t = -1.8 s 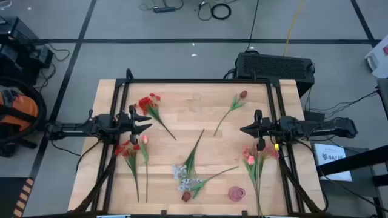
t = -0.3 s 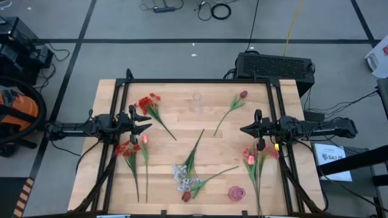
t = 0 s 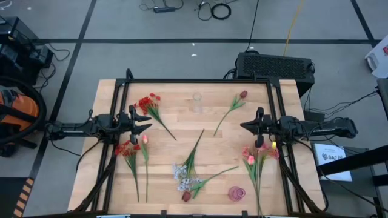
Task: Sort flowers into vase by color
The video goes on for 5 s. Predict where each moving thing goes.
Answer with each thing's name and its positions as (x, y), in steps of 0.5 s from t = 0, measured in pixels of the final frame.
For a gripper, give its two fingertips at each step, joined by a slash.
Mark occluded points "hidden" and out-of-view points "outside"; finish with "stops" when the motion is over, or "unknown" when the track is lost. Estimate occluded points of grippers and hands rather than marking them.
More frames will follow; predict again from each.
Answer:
robot's right gripper: (240, 124)/(240, 124) (243, 118)/(243, 118) (239, 99)/(239, 99) (237, 104)/(237, 104) (235, 101)/(239, 101) (233, 100)/(240, 102) (231, 103)/(238, 106) (233, 105)/(237, 106) (229, 106)/(229, 106) (226, 106)/(227, 106) (221, 106)/(221, 106)

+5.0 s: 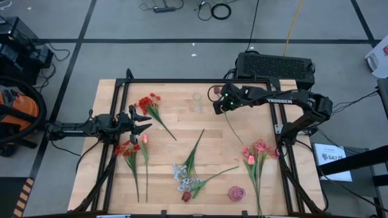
dark red tulip: (226, 113) (210, 106) (210, 79) (202, 70) (197, 76) (196, 82) (199, 87) (199, 88) stops
clear glass vase: (198, 104) (198, 104) (198, 104) (198, 104) (198, 104) (198, 104) (199, 104) (200, 106) (202, 109) stops
robot's right gripper: (221, 106)/(221, 106) (206, 101)/(206, 101) (207, 78)/(207, 78) (199, 70)/(199, 70) (192, 79)/(192, 78) (194, 83)/(194, 83) (196, 88)/(197, 87) (196, 89)/(197, 88) (196, 91)/(197, 88) (202, 88)/(204, 84) (224, 101)/(225, 100)

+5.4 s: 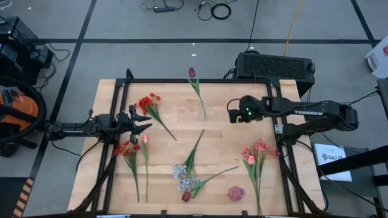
pink tulip: (145, 162) (145, 162) (145, 162) (145, 162) (145, 162) (145, 162) (146, 163) (151, 155) (167, 122) (184, 112) (197, 118)
robot's left gripper: (152, 119)/(152, 125) (152, 119)/(152, 124) (151, 112)/(153, 116) (154, 127)/(158, 129) (145, 151)/(151, 151) (143, 155)/(148, 155) (143, 153)/(147, 153) (157, 148)/(157, 148) (170, 114)/(170, 115) (186, 103)/(187, 104) (209, 124)/(209, 124)
robot's right gripper: (234, 119)/(234, 119) (247, 132)/(247, 132) (251, 126)/(251, 126) (252, 121)/(252, 121) (252, 120)/(252, 120) (251, 119)/(251, 119) (250, 119)/(250, 119) (253, 120)/(253, 120) (253, 120)/(253, 120) (242, 118)/(242, 118) (229, 128)/(229, 128)

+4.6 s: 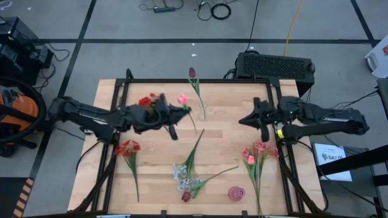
pink tulip: (188, 111) (200, 120) (209, 128) (210, 129) (210, 131) (214, 127) (229, 134) (252, 152) (263, 168) (254, 175) (245, 182)
robot's left gripper: (193, 109)/(193, 110) (212, 126)/(212, 127) (213, 128)/(213, 128) (213, 129)/(213, 129) (213, 129)/(213, 131) (211, 127)/(211, 134) (190, 135)/(190, 142) (184, 143)/(184, 149) (184, 140)/(185, 145) stops
robot's right gripper: (238, 122)/(238, 122) (227, 129)/(227, 128) (218, 137)/(216, 131) (208, 137)/(207, 132) (208, 135)/(208, 135) (210, 131)/(210, 131) (224, 136)/(224, 136) (250, 158)/(250, 158) (259, 179)/(259, 179) (250, 183)/(250, 183) (240, 186)/(240, 186)

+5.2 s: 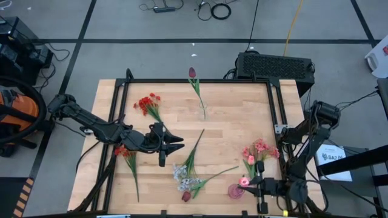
robot's right gripper: (238, 185)/(238, 185) (237, 186)/(237, 185) (238, 187)/(238, 186) (239, 187)/(239, 182) (245, 186)/(244, 179) (252, 179)/(251, 174) (264, 175)/(265, 174) (266, 169)/(266, 169) (261, 168)/(266, 166) stops

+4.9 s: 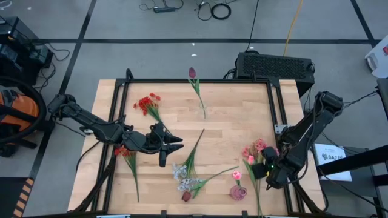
pink blossom bunch: (259, 165) (259, 165) (259, 165) (259, 165) (255, 163) (251, 158) (250, 151) (251, 146) (262, 149) (269, 157) (269, 172)
robot's right gripper: (260, 170)/(266, 168) (259, 167)/(265, 165) (259, 167)/(265, 165) (257, 166)/(266, 163) (252, 166)/(258, 164) (249, 156)/(249, 156) (252, 150)/(252, 150) (248, 144)/(248, 144) (262, 144)/(262, 144) (263, 167)/(263, 167) (260, 175)/(260, 175)

